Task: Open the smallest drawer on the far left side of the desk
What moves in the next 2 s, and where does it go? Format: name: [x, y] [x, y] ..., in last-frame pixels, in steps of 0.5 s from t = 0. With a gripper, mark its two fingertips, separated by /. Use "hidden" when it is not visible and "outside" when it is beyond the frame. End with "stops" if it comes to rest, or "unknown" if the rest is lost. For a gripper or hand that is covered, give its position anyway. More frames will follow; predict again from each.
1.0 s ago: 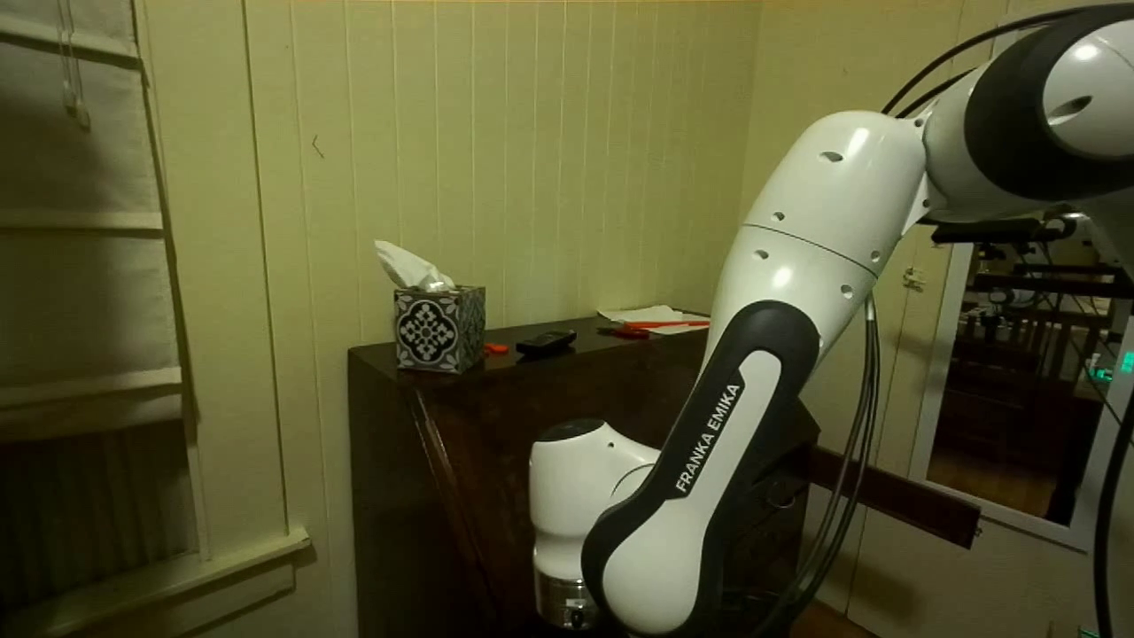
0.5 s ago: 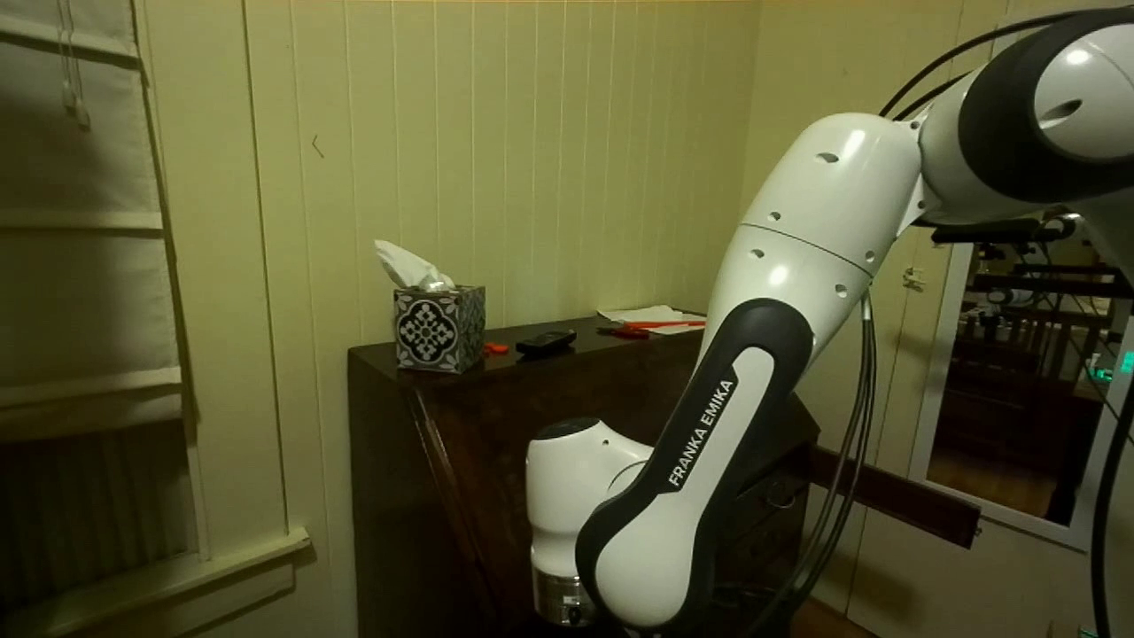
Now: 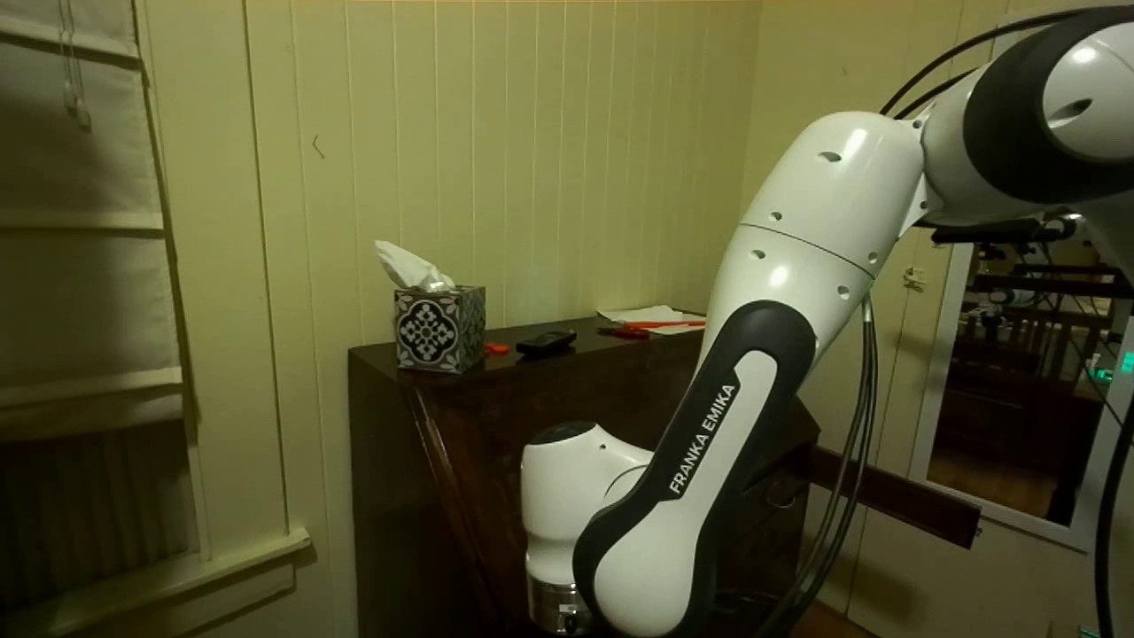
gripper: outside outside outside outside [796, 589]/outside

